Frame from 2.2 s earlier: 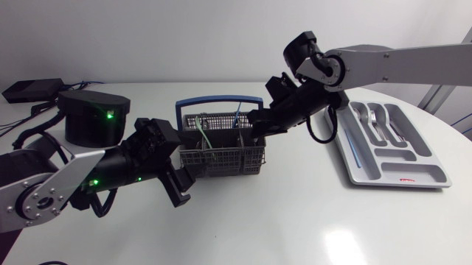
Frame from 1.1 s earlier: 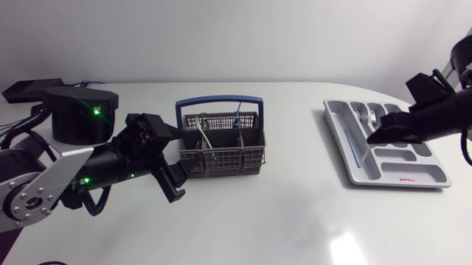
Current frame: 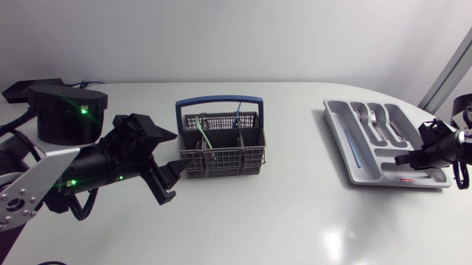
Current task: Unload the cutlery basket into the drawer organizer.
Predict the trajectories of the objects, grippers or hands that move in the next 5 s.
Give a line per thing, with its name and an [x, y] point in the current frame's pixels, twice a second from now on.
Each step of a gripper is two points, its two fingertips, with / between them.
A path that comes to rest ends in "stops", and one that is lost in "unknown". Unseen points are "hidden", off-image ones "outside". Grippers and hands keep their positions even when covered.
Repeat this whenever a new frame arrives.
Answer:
small metal spoon: [199, 153] [199, 153] [199, 153] [199, 153] [199, 152] [199, 143] [201, 113] [229, 146] [250, 183] [254, 191] [265, 186]
robot's left gripper: [178, 135]/[195, 161] [176, 124]/[194, 147] [188, 127]/[200, 138] [193, 138]/[203, 147] [196, 141]/[206, 148] [192, 131]/[203, 138] [196, 100]/[196, 100] [229, 150]/[229, 150] [253, 191]/[253, 191] [253, 196]/[253, 196] [253, 197]/[253, 197]
robot's right gripper: [411, 168]/[414, 167] [395, 173]/[423, 169] [397, 160]/[434, 155] [384, 156]/[421, 150] [382, 158]/[419, 151] [378, 156]/[415, 148] [349, 150]/[383, 134] [296, 176]/[318, 147] [259, 202]/[270, 160] [255, 202]/[258, 184] [250, 206]/[250, 199]

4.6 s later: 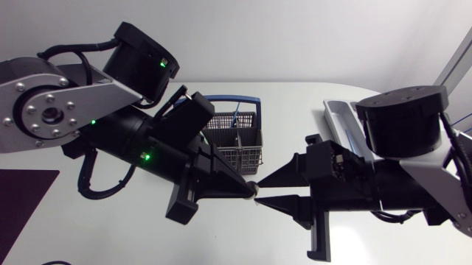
small metal spoon: [254, 191] [268, 185] [283, 178] [332, 165] [407, 155] [427, 164] [420, 172] [409, 177] stops
robot's left gripper: [253, 196]/[253, 196] [254, 199]/[254, 199] [246, 169]/[251, 185] [196, 102]/[206, 114] [182, 110]/[197, 124] [177, 121]/[193, 135] [174, 123]/[190, 137] [172, 121]/[190, 135] [174, 123]/[194, 135] [184, 121]/[203, 129] [191, 118]/[208, 124]
robot's right gripper: [254, 202]/[256, 188] [249, 205]/[250, 201] [253, 203]/[253, 203] [333, 161]/[333, 161] [410, 156]/[410, 156] [420, 169]/[420, 169] [420, 177]/[437, 166] [415, 173]/[442, 159] [366, 162]/[394, 148] [357, 162]/[385, 149] [355, 161]/[383, 148]

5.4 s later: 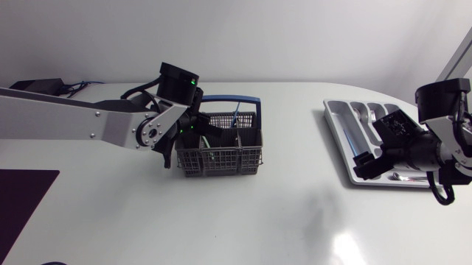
green plastic spoon: [204, 136] [204, 136] [203, 136] [199, 129] [193, 116] [198, 113] [211, 115] [221, 111] [221, 111] [221, 110] [246, 130]
gray cutlery basket with blue handle: [218, 138] [218, 138] [217, 138] [211, 139] [204, 141] stops
blue chopstick: [232, 124] [232, 124] [231, 124] [228, 125] [222, 127] stops
robot's left gripper: [197, 115]/[204, 118] [196, 118]/[202, 120] [196, 123]/[202, 125] [200, 123]/[201, 124] [199, 106]/[200, 107] [196, 89]/[197, 90] [211, 94]/[212, 94] [220, 92]/[221, 92] [219, 91]/[221, 91] [218, 91]/[220, 91] [209, 90]/[220, 88]
robot's right gripper: [353, 163]/[381, 150] [355, 163]/[384, 150] [355, 164]/[384, 151] [355, 166]/[383, 152] [348, 164]/[377, 149] [315, 157]/[342, 136] [249, 149]/[272, 128] [215, 120]/[238, 106] [211, 114]/[223, 107] [214, 112]/[216, 111] [224, 137]/[226, 136]

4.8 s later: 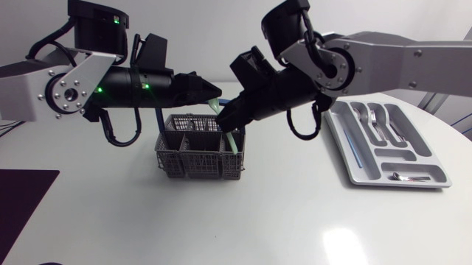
green plastic spoon: [223, 123] [291, 144] [376, 156] [415, 161] [421, 166] [409, 173] stops
gray cutlery basket with blue handle: [201, 141] [201, 141] [201, 141] [201, 141] [201, 141] [201, 141] [206, 142] [218, 143] [219, 143] [221, 145] [228, 151]
blue chopstick: [220, 127] [220, 127] [220, 127] [220, 127] [220, 127] [220, 127] [224, 127] [232, 126] [232, 126] [233, 127] [226, 128]
white plastic spoon: [173, 132] [173, 132] [173, 132] [173, 132] [173, 132] [173, 132] [178, 133] [187, 136] [188, 138] [191, 144] [206, 162]
robot's left gripper: [216, 93]/[224, 91] [175, 77]/[188, 75] [144, 82]/[157, 82] [144, 98]/[158, 100] [140, 109]/[154, 112] [123, 110]/[138, 113] [139, 134]/[152, 137] [167, 147]/[178, 153] [151, 117]/[163, 121] [185, 117]/[194, 118] [185, 147]/[192, 150]
robot's right gripper: [216, 122]/[217, 121] [279, 149]/[279, 148] [372, 161]/[373, 160] [411, 166]/[411, 164] [415, 174]/[415, 169] [407, 174]/[410, 158] [314, 172]/[319, 149] [261, 179]/[269, 161] [254, 179]/[258, 167] [250, 174]/[251, 171] [266, 153]/[267, 151]

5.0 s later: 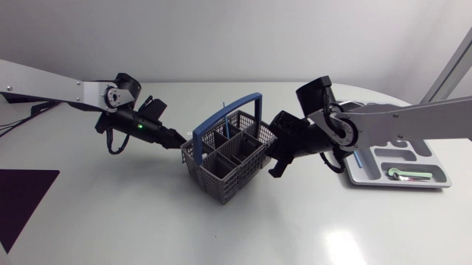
gray cutlery basket with blue handle: [228, 151] [232, 158] [233, 160] [233, 160] [234, 160] [229, 155] [225, 153] [222, 150] stops
blue chopstick: [227, 127] [206, 145] [202, 148] [202, 148] [203, 149] [204, 162] stops
white plastic spoon: [204, 160] [229, 181] [235, 185] [235, 185] [239, 185] [262, 164] [259, 159] [256, 154] [254, 150] stops
robot's left gripper: [186, 144]/[192, 147] [200, 180]/[205, 188] [173, 145]/[179, 152] [180, 117]/[188, 119] [191, 131]/[198, 132] [182, 151]/[189, 155] [175, 158]/[182, 163] [172, 150]/[178, 155] [155, 144]/[162, 149] [168, 144]/[176, 160] [185, 140]/[195, 159]
robot's right gripper: [266, 155]/[267, 153] [254, 136]/[256, 134] [279, 134]/[282, 130] [278, 189]/[281, 183] [267, 192]/[269, 186] [272, 159]/[275, 155] [264, 140]/[268, 136] [264, 149]/[267, 146] [274, 158]/[282, 147] [280, 160]/[291, 146] [276, 167]/[287, 151]

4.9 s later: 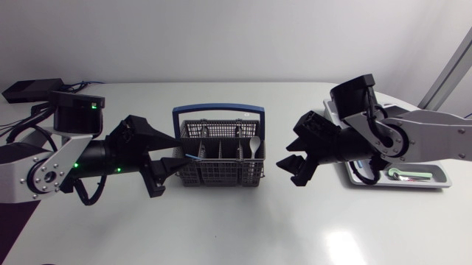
blue chopstick: [204, 160] [204, 160] [206, 155] [208, 151] [206, 125] [226, 139] [240, 144] [258, 145] [289, 145] [352, 132] [367, 138]
robot's left gripper: [183, 143]/[193, 162] [191, 144]/[197, 156] [198, 152]/[200, 155] [201, 134]/[201, 134] [196, 95]/[196, 96] [213, 108]/[213, 108] [235, 113]/[235, 113] [234, 106]/[237, 109] [205, 35]/[222, 41] [222, 95]/[239, 118] [244, 133]/[255, 160]
robot's right gripper: [276, 167]/[288, 151] [275, 169]/[286, 152] [272, 172]/[283, 155] [272, 176]/[283, 158] [261, 164]/[273, 142] [230, 156]/[244, 132] [229, 151]/[236, 137] [240, 154]/[240, 153] [283, 158]/[283, 157] [350, 141]/[351, 140] [361, 146]/[362, 146]

